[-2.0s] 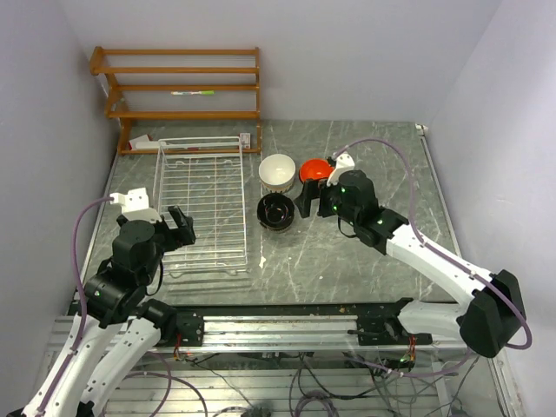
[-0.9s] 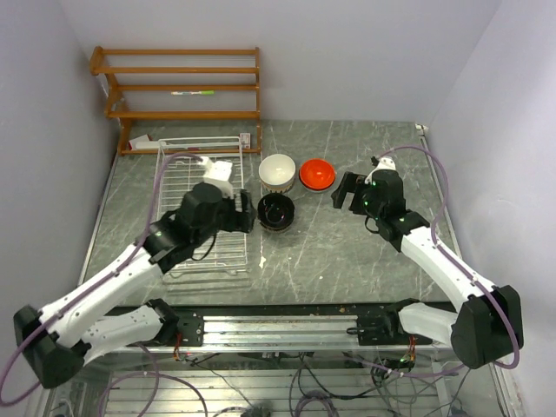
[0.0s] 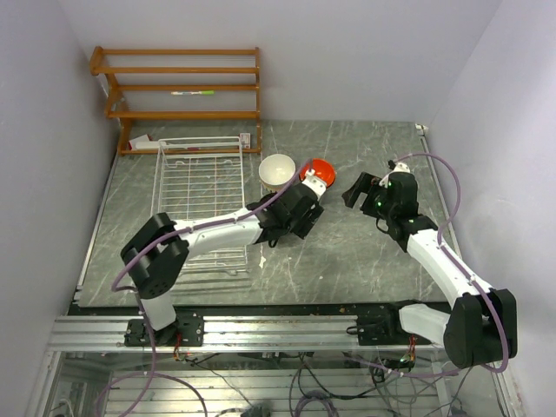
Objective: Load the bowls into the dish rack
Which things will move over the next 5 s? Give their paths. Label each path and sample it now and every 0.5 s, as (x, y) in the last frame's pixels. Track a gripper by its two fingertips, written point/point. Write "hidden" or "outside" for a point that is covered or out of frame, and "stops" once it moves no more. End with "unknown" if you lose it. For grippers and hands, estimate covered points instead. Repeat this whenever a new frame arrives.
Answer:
tan bowl with black interior: (275, 211) (275, 211) (275, 211) (275, 211) (275, 211) (275, 209) hidden hidden (221, 183) (224, 185) (229, 181)
robot's left gripper: (287, 210)/(307, 224) (291, 211)/(304, 221) (289, 210)/(299, 217) (289, 215)/(295, 219) (289, 213)/(295, 218) (292, 214)/(293, 214) (292, 203)/(293, 204) (273, 191)/(273, 191) (233, 180)/(233, 180) (223, 178)/(223, 177) (225, 172)/(225, 172)
robot's right gripper: (344, 194)/(368, 202) (343, 194)/(367, 202) (344, 194)/(367, 202) (344, 194)/(367, 202) (344, 194)/(367, 202) (344, 194)/(367, 202) (344, 193)/(366, 201) (340, 193)/(360, 199) (333, 193)/(351, 197) (329, 191)/(347, 192) (328, 192)/(346, 193)

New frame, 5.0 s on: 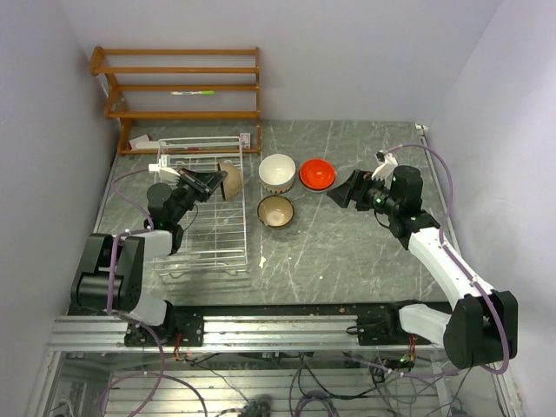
tan bowl with black interior: (229, 181) (226, 188) (217, 184) (206, 185) (210, 183) (215, 170) (217, 165) (229, 176) (229, 185) stops
robot's left gripper: (225, 173)/(225, 172) (221, 179)/(221, 179) (212, 179)/(212, 179) (202, 180)/(202, 180) (205, 174)/(205, 174) (208, 162)/(208, 162) (210, 158)/(210, 157) (211, 180)/(212, 173) (199, 185)/(207, 172) (204, 159)/(226, 149) (215, 169)/(239, 165)

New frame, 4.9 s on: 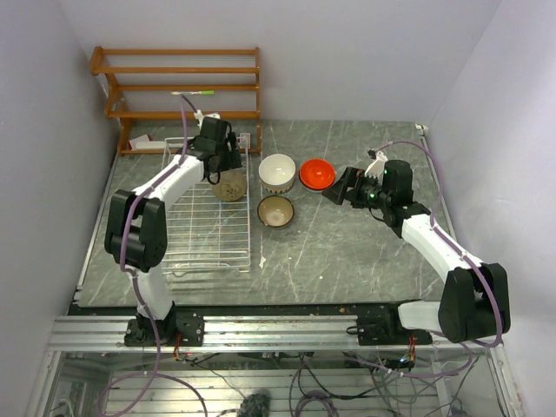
tan bowl with black interior: (229, 185) (229, 185) (217, 206) (203, 233) (196, 243) (186, 243) (180, 247) (178, 248) (178, 248) hidden hidden
robot's left gripper: (215, 167)/(238, 163) (216, 172)/(240, 170) (205, 187)/(229, 186) (186, 219)/(211, 215) (193, 216)/(218, 211) (206, 229)/(230, 225) (185, 232)/(211, 224) (199, 200)/(229, 196) (272, 194)/(297, 207) (288, 213)/(305, 226) (291, 219)/(296, 222)
robot's right gripper: (323, 192)/(342, 195) (322, 193)/(341, 195) (322, 194)/(339, 195) (321, 196)/(338, 198) (321, 196)/(338, 197) (321, 195)/(338, 197) (321, 195)/(338, 197) (324, 195)/(342, 198) (339, 190)/(358, 199) (347, 194)/(364, 204) (347, 195)/(363, 205)

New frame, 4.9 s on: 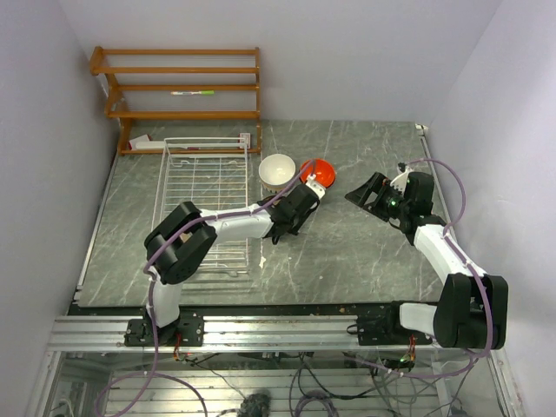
dark patterned bowl with beige interior: hidden hidden (265, 173) (230, 171) (232, 171) (234, 174) (229, 174) (218, 175) (228, 167) (235, 165) (230, 169)
robot's left gripper: (291, 219)/(297, 223) (299, 220)/(299, 221) (274, 170)/(274, 170) (228, 162)/(228, 162) (228, 156)/(229, 155) (231, 162)/(231, 161) (227, 163)/(227, 162) (216, 166)/(216, 166) (221, 160)/(221, 160) (237, 154)/(237, 154) (229, 162)/(229, 160)

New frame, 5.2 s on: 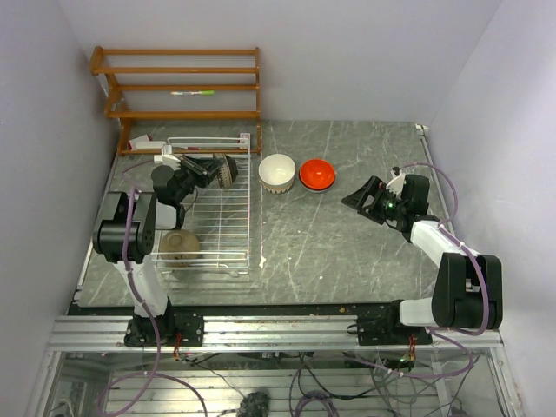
dark patterned bowl with beige interior: (226, 171) (223, 174) (222, 177) (222, 180) (225, 180) (226, 182) (226, 182) (225, 182) hidden hidden (230, 174)
robot's left gripper: (224, 164)/(224, 162) (217, 167)/(217, 167) (219, 167)/(219, 167) (219, 170)/(219, 170) (220, 172)/(220, 171) (220, 172)/(220, 172) (220, 172)/(220, 172) (220, 172)/(220, 172) (219, 174)/(219, 173) (196, 170)/(201, 159) (183, 172)/(194, 157)
robot's right gripper: (343, 200)/(358, 210) (344, 200)/(359, 210) (319, 193)/(334, 197) (251, 186)/(270, 177) (231, 200)/(252, 185) (221, 192)/(243, 176) (216, 197)/(238, 180) (217, 195)/(236, 182) (222, 195)/(238, 183) (229, 191)/(244, 178) (224, 188)/(236, 174)

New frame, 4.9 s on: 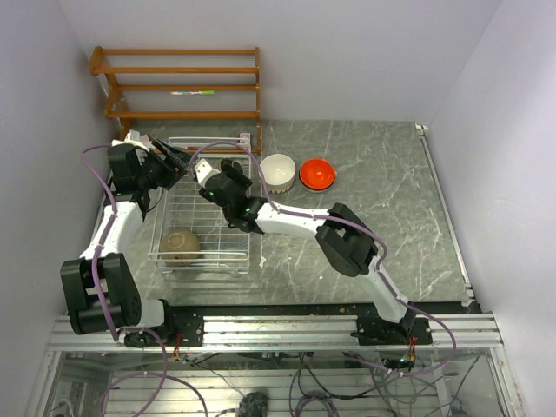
dark patterned bowl with beige interior: (231, 174) (223, 175) (216, 174) (215, 174) (215, 174) (215, 174) (212, 176) (190, 191) (188, 199) (187, 206) (185, 213)
robot's left gripper: (184, 171)/(195, 157) (170, 177)/(184, 160) (160, 180)/(175, 161) (156, 176)/(172, 159) (179, 149)/(204, 139) (214, 160)/(240, 156) (212, 165)/(238, 162) (185, 181)/(212, 174) (173, 198)/(200, 189) (175, 210)/(202, 199) (201, 176)/(232, 172)
robot's right gripper: (225, 188)/(238, 174) (219, 190)/(232, 173) (213, 195)/(230, 172) (207, 197)/(228, 173) (271, 168)/(300, 158) (299, 188)/(325, 183) (300, 192)/(322, 189) (299, 195)/(320, 193) (298, 197)/(318, 195) (298, 196)/(318, 193) (309, 190)/(333, 192)

